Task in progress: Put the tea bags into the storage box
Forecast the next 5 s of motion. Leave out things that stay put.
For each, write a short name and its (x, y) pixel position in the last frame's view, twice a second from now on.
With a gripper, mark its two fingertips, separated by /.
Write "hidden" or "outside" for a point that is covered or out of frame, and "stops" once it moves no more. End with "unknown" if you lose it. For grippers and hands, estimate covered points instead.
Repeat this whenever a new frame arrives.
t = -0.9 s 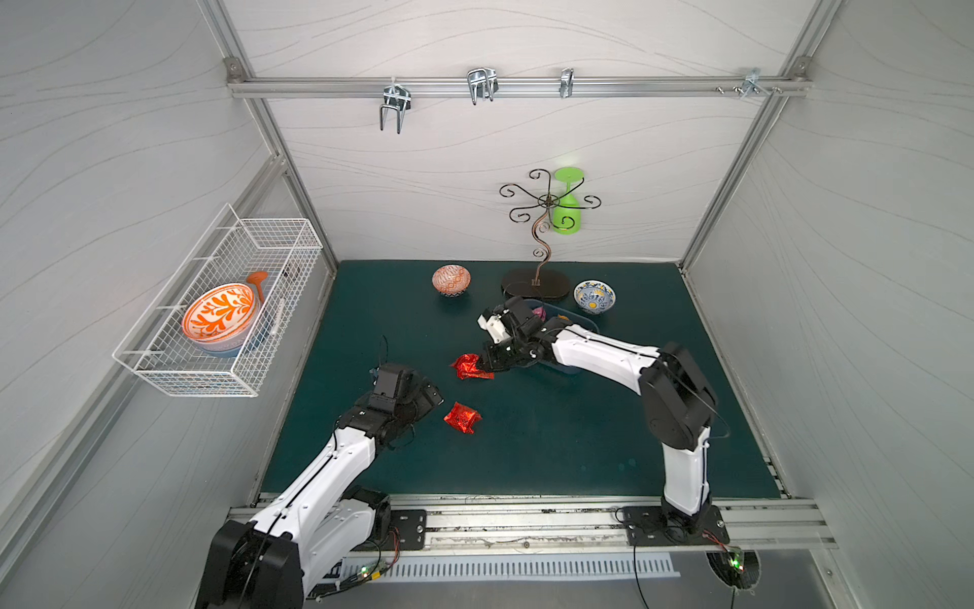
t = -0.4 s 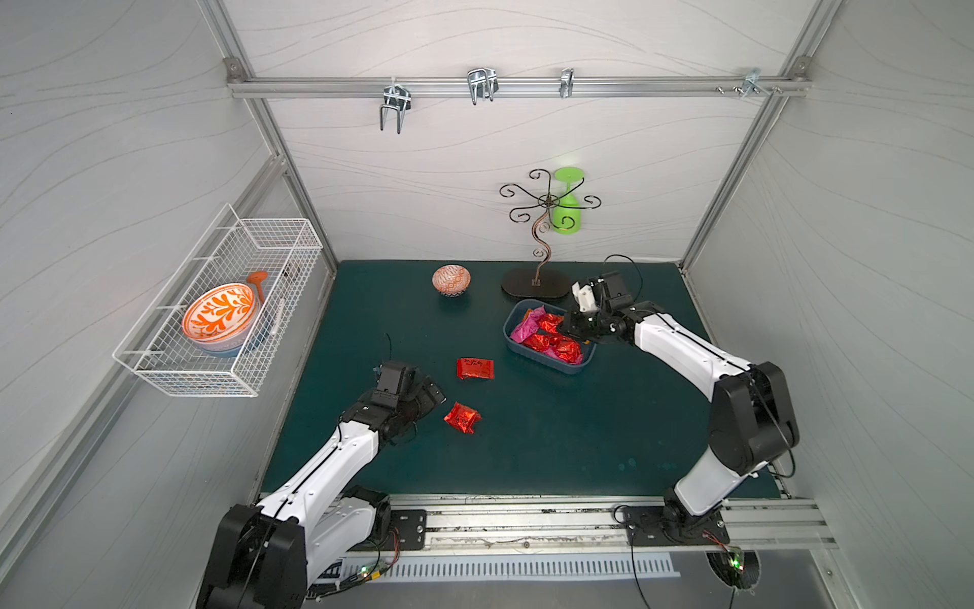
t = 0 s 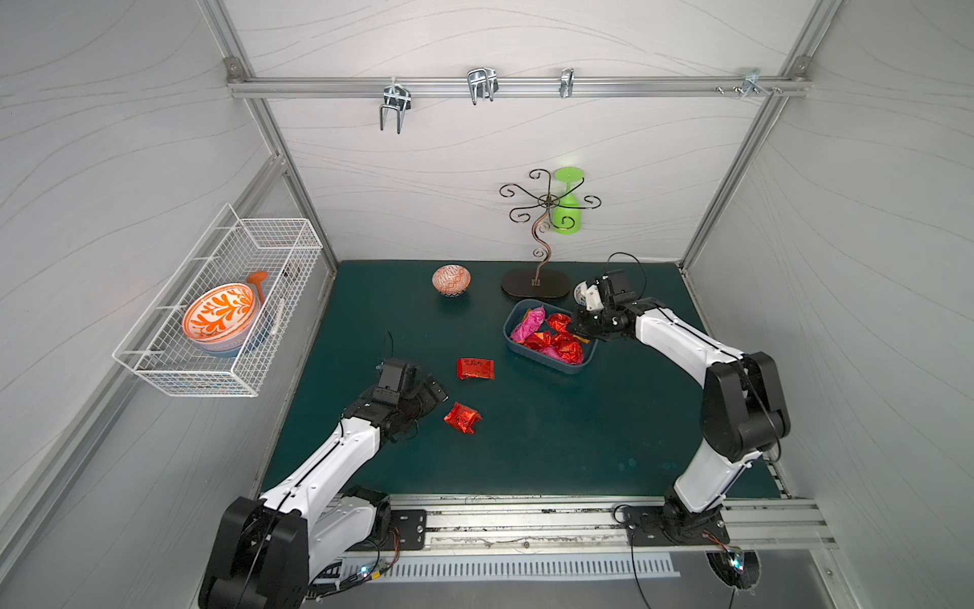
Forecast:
flat rectangular red tea bag: (475, 368) (475, 368) (475, 368) (478, 365) (481, 361) (485, 347) (537, 320) (551, 329) stops
left gripper: (440, 403)/(446, 394) (452, 394)/(453, 381) (460, 378)/(460, 364) (464, 371)/(463, 363) (467, 367)/(466, 361) (470, 350)/(469, 345) (523, 319)/(523, 313) (540, 330)/(540, 321) (543, 327)/(545, 317) (502, 332)/(504, 318) (434, 373)/(428, 359)
right gripper: (572, 330)/(572, 321) (568, 327)/(568, 318) (581, 340)/(581, 327) (582, 340)/(582, 327) (583, 340)/(583, 327) (594, 365)/(596, 353) (602, 378)/(605, 366) (607, 379)/(610, 367) (609, 382)/(612, 370) (531, 407)/(528, 396) (472, 425)/(467, 414)

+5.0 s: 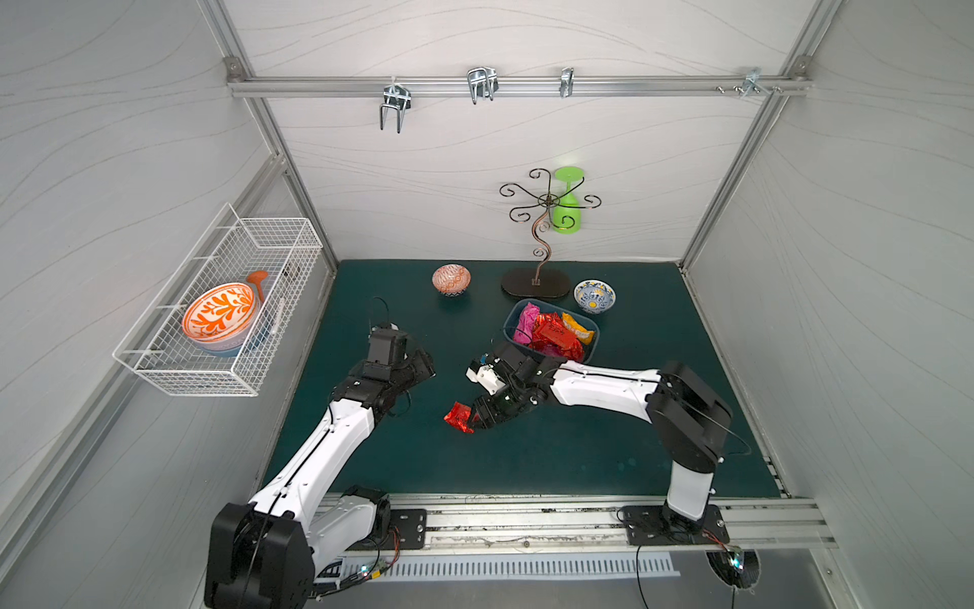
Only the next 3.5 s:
small square red tea bag: (463, 417) (460, 419) (475, 402) (523, 330) (541, 326) stops
right gripper: (472, 425)/(467, 414) (470, 423)/(469, 416) (489, 404)/(486, 398) (536, 336)/(536, 330) (551, 328)/(551, 320) (555, 327)/(555, 315) (624, 377)/(624, 358) (632, 384)/(632, 365)

